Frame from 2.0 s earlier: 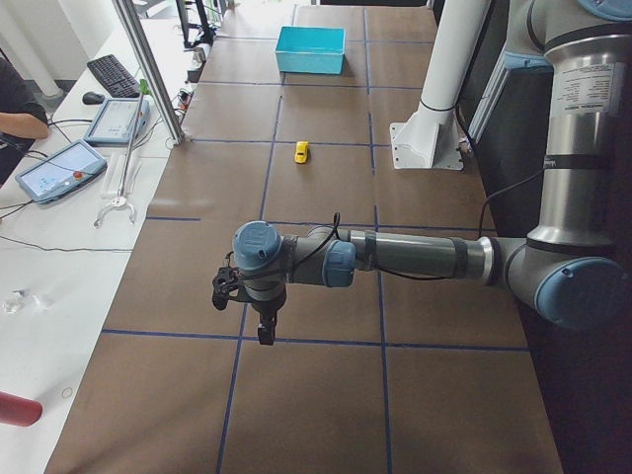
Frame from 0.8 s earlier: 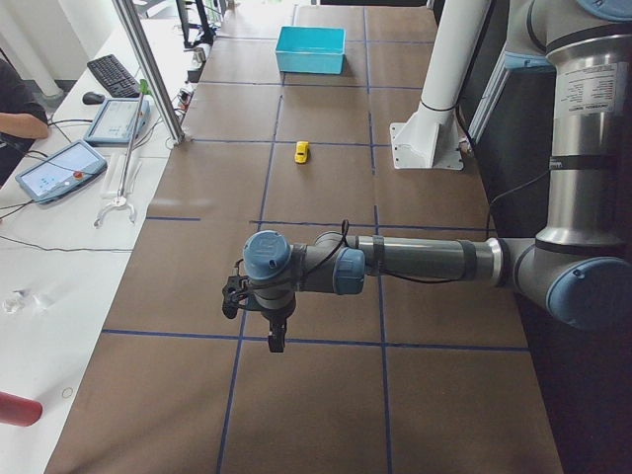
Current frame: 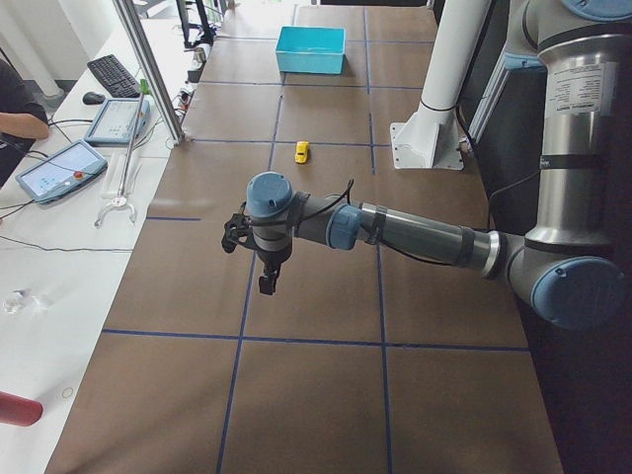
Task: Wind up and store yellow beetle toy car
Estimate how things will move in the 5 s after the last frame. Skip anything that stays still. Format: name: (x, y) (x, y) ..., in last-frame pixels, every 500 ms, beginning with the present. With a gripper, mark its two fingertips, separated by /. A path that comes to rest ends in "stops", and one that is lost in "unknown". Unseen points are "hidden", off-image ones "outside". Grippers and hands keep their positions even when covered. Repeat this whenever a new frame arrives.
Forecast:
robot's left gripper: (271, 289)/(282, 257) (268, 212)/(288, 190) (294, 151)/(317, 138) (307, 121)/(329, 114) (308, 107)/(329, 101) (306, 110)/(328, 109) (299, 120)/(320, 123) (292, 132)/(314, 136) (291, 140)/(312, 143) (293, 145)/(313, 146) (297, 145)/(309, 146)

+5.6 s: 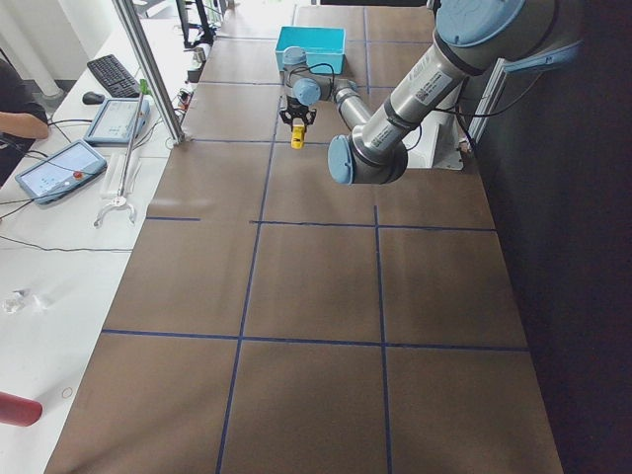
yellow toy car: (297, 136) (298, 137) (299, 137) (299, 137) (299, 139) (299, 142) (300, 145) (301, 149) (302, 153) (302, 158) (302, 163)
robot's left gripper: (293, 131)/(305, 131) (295, 126)/(307, 126) (294, 129)/(306, 130) (294, 132)/(305, 132) (295, 134)/(306, 135) (295, 137)/(306, 137) (295, 140)/(307, 140) (296, 143)/(308, 143) (296, 146)/(308, 147) (298, 151)/(310, 152) (296, 156)/(308, 157)

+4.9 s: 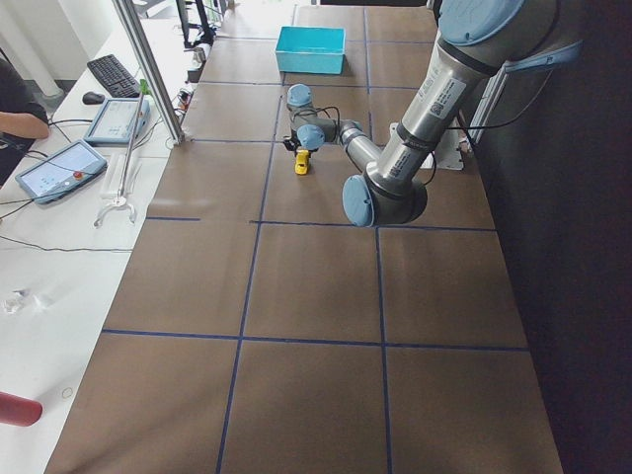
yellow toy car: (302, 162) (302, 167) (301, 171) (301, 174) (301, 176) (308, 140) (312, 112) (315, 91) (316, 81) stops
robot's left gripper: (297, 155)/(309, 156) (296, 161)/(308, 161) (295, 165)/(307, 165) (296, 169)/(308, 169) (296, 169)/(309, 169) (291, 167)/(313, 169) (291, 167)/(313, 169) (291, 168)/(313, 169) (289, 165)/(311, 167) (268, 169)/(292, 168) (248, 187)/(273, 180)

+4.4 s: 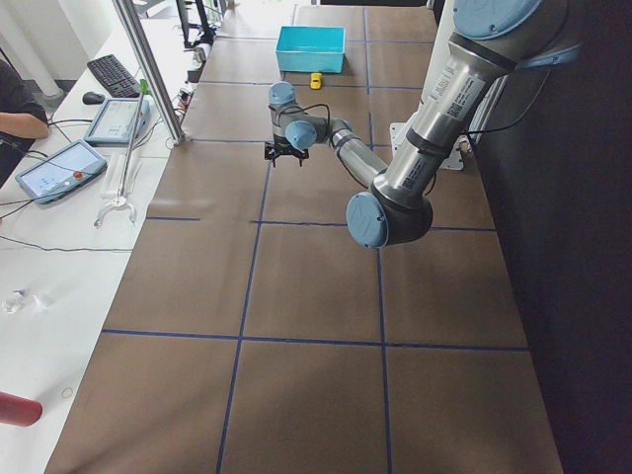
robot's left gripper: (274, 167)/(298, 166) (249, 183)/(275, 177) (235, 215)/(261, 203) (228, 280)/(253, 259) (243, 323)/(259, 291) (264, 345)/(271, 310) stops
robot's right gripper: outside (318, 1)/outside (317, 1)/outside (313, 3)/outside (308, 13)/(298, 4) (311, 28)/(295, 23) (319, 48)/(301, 45) (321, 59)/(302, 60) (325, 68)/(306, 70) stops

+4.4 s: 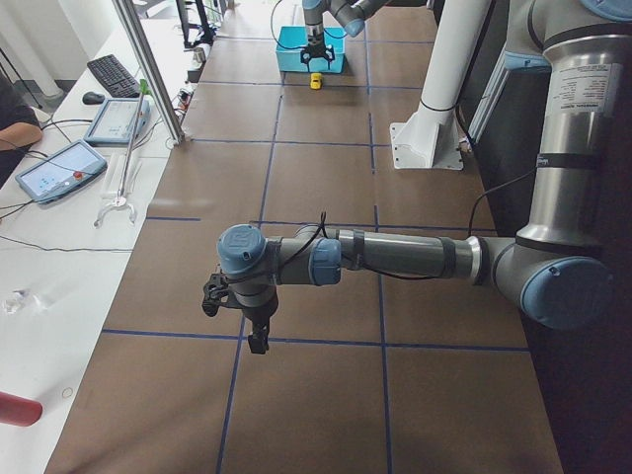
yellow toy car: (316, 81) (316, 81) (316, 81) (316, 81) (316, 81) (316, 74) (315, 61) (314, 49) (316, 25) (314, 30) (313, 39)
robot's right gripper: (326, 71)/(308, 72) (325, 72)/(306, 72) (327, 76)/(308, 76) (326, 77)/(308, 77) (325, 79)/(307, 79) (320, 82)/(311, 82) (321, 78)/(311, 78) (318, 53)/(308, 52) (318, 27)/(309, 27) (321, 31)/(312, 31) (315, 43)/(307, 43)

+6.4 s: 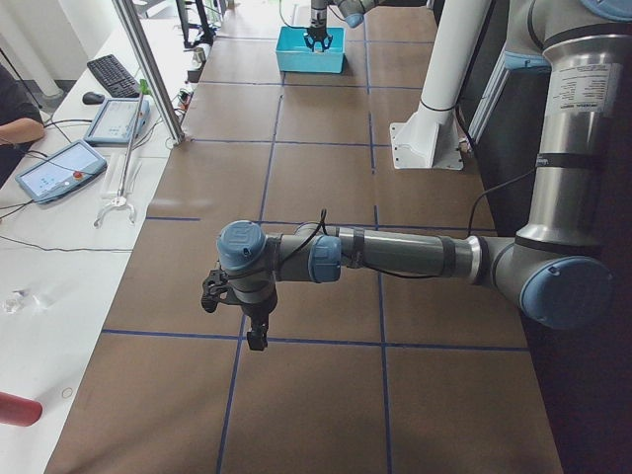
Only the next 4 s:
robot's right gripper: (320, 58)/(312, 57) (324, 56)/(307, 55) (323, 43)/(305, 41) (320, 14)/(304, 9) outside outside stops

